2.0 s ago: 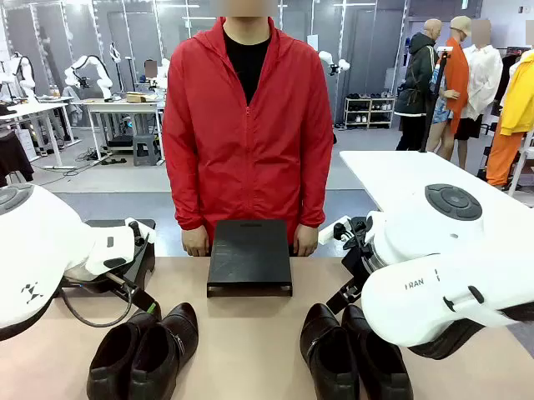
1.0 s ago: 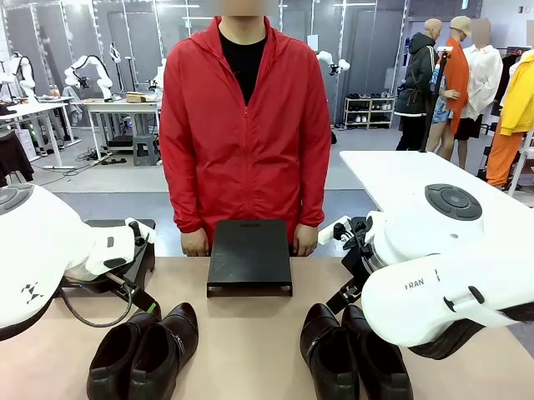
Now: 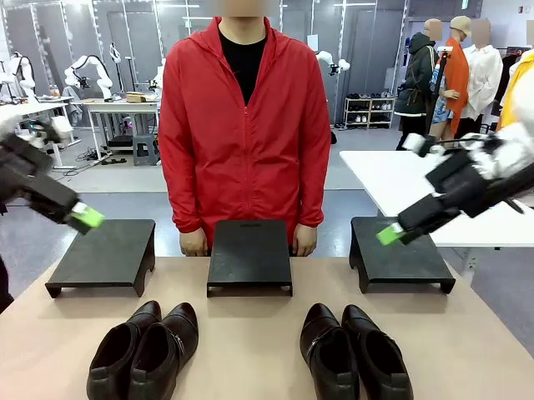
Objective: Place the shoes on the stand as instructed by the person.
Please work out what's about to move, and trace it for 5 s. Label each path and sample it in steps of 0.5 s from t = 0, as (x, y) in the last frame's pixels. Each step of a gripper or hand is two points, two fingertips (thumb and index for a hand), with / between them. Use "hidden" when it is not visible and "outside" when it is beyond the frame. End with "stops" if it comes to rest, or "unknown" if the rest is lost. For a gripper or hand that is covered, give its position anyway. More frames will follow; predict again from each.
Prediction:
hand on the left: (205, 250)/(201, 256) (204, 250)/(200, 256) (206, 249)/(202, 256) (201, 215)/(194, 216) (184, 131)/(166, 118) (162, 172)/(137, 181) (147, 195)/(121, 211) (152, 194)/(127, 210) (160, 191)/(134, 206) (167, 187)/(140, 202) (170, 184)/(143, 199)
hand on the right: (295, 250)/(300, 256) (294, 249)/(299, 256) (295, 248)/(300, 255) (299, 249)/(303, 255) (306, 250)/(311, 256) (292, 249)/(297, 256) (288, 248)/(291, 256) (298, 250)/(301, 257) (312, 251)/(316, 258) (323, 252)/(328, 258) (324, 252)/(330, 259)
robot's left gripper: (100, 225)/(92, 230) outside outside outside outside outside outside outside outside (47, 249)/(23, 268) (104, 312)/(66, 312)
robot's right gripper: (400, 242)/(382, 240) (479, 262)/(483, 241) outside stops

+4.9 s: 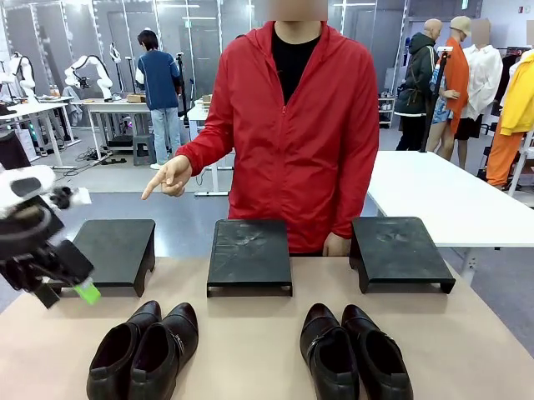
pair of black dress shoes: (143, 353) (143, 353) (143, 353) (143, 353) (143, 353) (143, 351) (144, 341) (100, 300) (73, 277) (73, 276) (71, 232)
robot's left gripper: (94, 302)/(58, 304) (130, 327)/(88, 326) (151, 332)/(107, 333) (159, 346)/(116, 346) (147, 360)/(144, 359) (148, 361)/(143, 361) (146, 341)/(142, 340) (94, 285)/(89, 285) (75, 278)/(70, 278) (75, 279)/(70, 279) (71, 235)/(66, 235)

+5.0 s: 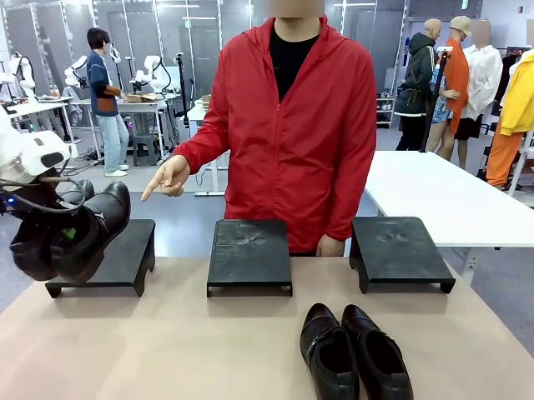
pair of black dress shoes: (71, 232) (90, 231) (97, 231) (100, 234) (103, 238) (103, 246) stops
hand on the left: (168, 184)/(142, 200) (164, 177)/(138, 191) (163, 172)/(136, 187) (161, 171)/(135, 186) (159, 172)/(133, 187) (156, 172)/(130, 189) (159, 166)/(132, 183) (175, 164)/(151, 179) (196, 184)/(187, 195) (205, 229)/(196, 235) (180, 252)/(175, 258)
hand on the right: (318, 253)/(324, 260) (317, 254)/(322, 261) (315, 254)/(321, 261) (313, 254)/(319, 261) (309, 254)/(315, 261) (305, 253)/(311, 260) (302, 252)/(308, 259) (296, 252)/(302, 259) (291, 251)/(297, 257) stops
robot's left gripper: (71, 235)/(66, 235) (92, 234)/(88, 234) (94, 237)/(91, 237) (98, 238)/(95, 237) (103, 241)/(97, 240) (113, 235)/(87, 234) (115, 230)/(83, 228) (116, 229)/(82, 228) (116, 231)/(82, 229) (118, 226)/(84, 225) (51, 201)/(18, 217)

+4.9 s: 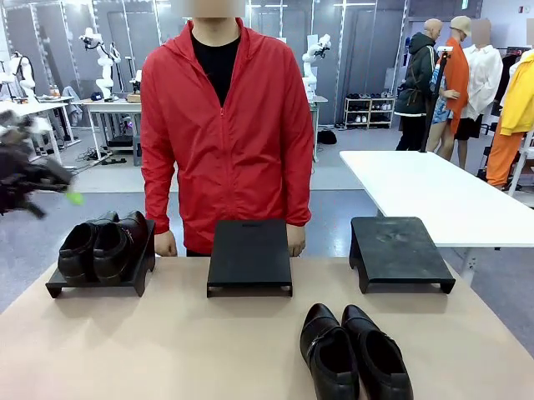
hand on the left: (175, 252)/(170, 258) (201, 252)/(196, 258) (208, 252)/(203, 258) (211, 252)/(206, 258) (214, 252)/(209, 258) (215, 253)/(210, 259) (195, 253)/(189, 261) (191, 252)/(184, 258) (198, 251)/(191, 258) (207, 251)/(201, 258) (212, 251)/(207, 258)
hand on the right: (290, 250)/(295, 257) (291, 251)/(296, 257) (298, 246)/(302, 252) (307, 239)/(309, 246) (337, 158)/(346, 154) (366, 125)/(385, 123) (339, 177)/(361, 190) (339, 184)/(360, 201) (342, 184)/(361, 203) (343, 183)/(362, 203) (348, 184)/(370, 204)
robot's left gripper: (83, 204)/(49, 216) outside outside outside outside stops
robot's right gripper: outside outside outside outside outside outside outside outside outside (474, 242)/(462, 213) (410, 261)/(373, 242)

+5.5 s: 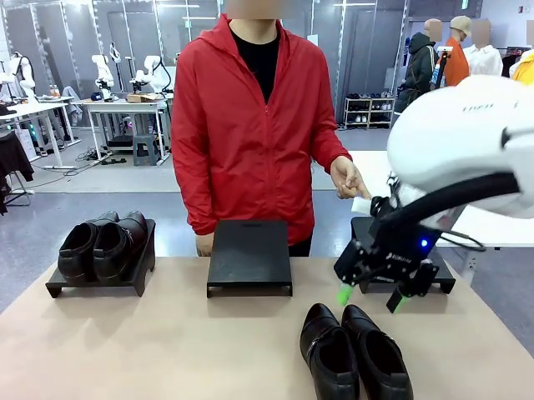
pair of black dress shoes: (355, 357) (355, 357) (355, 357) (355, 357) (354, 357) (354, 357) (354, 350) (374, 305) (394, 265) (395, 258) (397, 243)
hand on the right: (350, 184)/(371, 204) (350, 185)/(370, 206) (350, 186)/(370, 207) (349, 186)/(370, 207) (348, 186)/(368, 207) (346, 186)/(366, 207) (344, 185)/(364, 205) (342, 184)/(363, 205) (339, 181)/(361, 202) (337, 175)/(360, 197) (338, 171)/(360, 192)
robot's right gripper: (388, 309)/(342, 298) (380, 336)/(333, 331) (376, 351)/(329, 351) (375, 363)/(330, 365) (371, 368)/(338, 370) (360, 375)/(350, 376) (358, 371)/(355, 371) (379, 308)/(376, 308) (406, 267)/(402, 267) (404, 273)/(400, 273) (403, 263)/(399, 263)

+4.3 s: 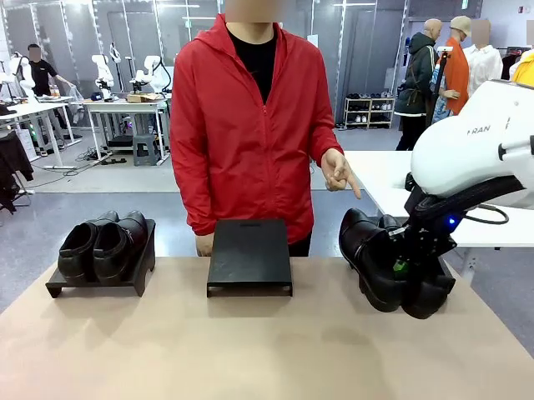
pair of black dress shoes: (395, 264) (397, 249) (398, 235) (393, 230) (392, 231) (393, 234) (395, 238) stops
hand on the left: (214, 251)/(209, 258) (216, 251)/(211, 258) (217, 251)/(212, 258) (221, 249)/(215, 256) (223, 247)/(217, 254) (224, 245)/(218, 253) (224, 245)/(218, 252) (220, 243)/(214, 251) (216, 242)/(210, 249) (210, 242)/(206, 249) (210, 246)/(205, 254)
hand on the right: (337, 177)/(360, 198) (337, 173)/(360, 194) (338, 168)/(360, 189) (338, 161)/(361, 181) (339, 159)/(362, 179) (340, 160)/(363, 182) (342, 165)/(364, 187) (328, 183)/(342, 199) (315, 207)/(321, 214) (315, 232)/(319, 237) (289, 246)/(292, 252)
robot's right gripper: (402, 272)/(398, 272) (404, 274)/(401, 273) (404, 243)/(401, 243) (399, 236)/(396, 236) (397, 238)/(395, 238) (400, 242)/(397, 242) (407, 241)/(391, 241) (417, 233)/(388, 233) (422, 231)/(388, 231) stops

